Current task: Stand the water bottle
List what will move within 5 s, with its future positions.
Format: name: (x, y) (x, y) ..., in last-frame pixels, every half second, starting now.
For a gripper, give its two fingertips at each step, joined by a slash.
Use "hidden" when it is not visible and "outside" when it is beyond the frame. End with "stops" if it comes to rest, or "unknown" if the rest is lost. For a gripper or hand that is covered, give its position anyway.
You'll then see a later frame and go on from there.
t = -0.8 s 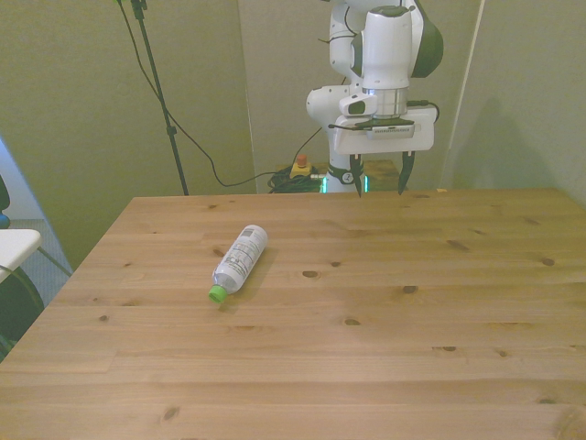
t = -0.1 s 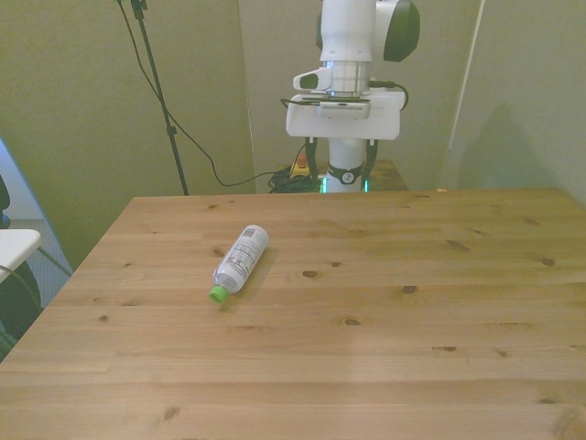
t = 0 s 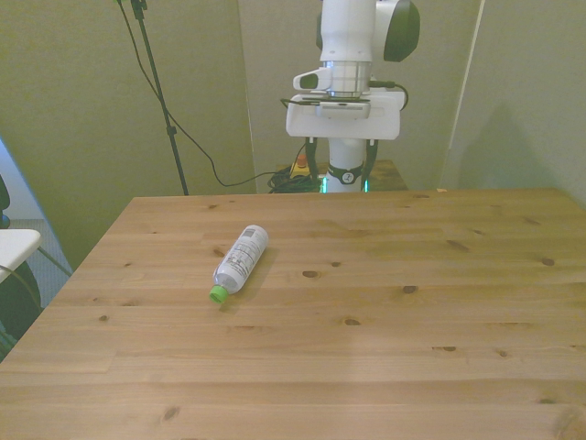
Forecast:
white water bottle with green cap: (240, 262) (240, 262) (240, 262) (240, 262) (240, 262) (241, 263) (251, 261) (270, 252) (303, 224) (333, 215) (348, 234)
robot gripper: (316, 190)/(362, 192) (234, 226)/(281, 232) (210, 265)/(256, 273) (199, 295)/(244, 306) (203, 301)/(246, 312) (209, 303)/(244, 312) (223, 296)/(248, 302) (242, 272)/(264, 277) (277, 222)/(300, 227) (311, 196)/(333, 203) (325, 210)/(348, 218)

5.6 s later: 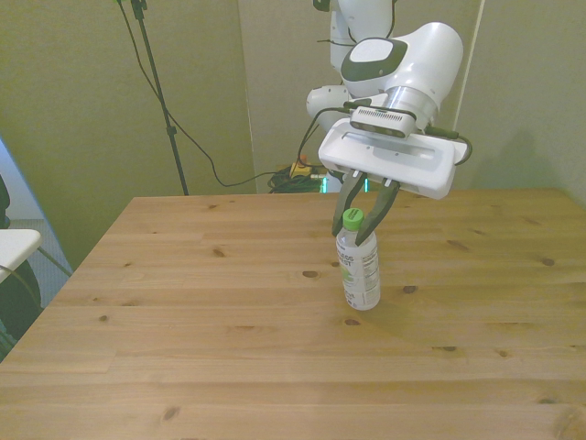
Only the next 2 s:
white water bottle with green cap: (358, 262) (359, 274) (362, 273) stops
robot gripper: (334, 236)/(357, 245) (336, 247)/(358, 258) (338, 247)/(360, 259) (338, 232)/(377, 249) (341, 187)/(394, 202)

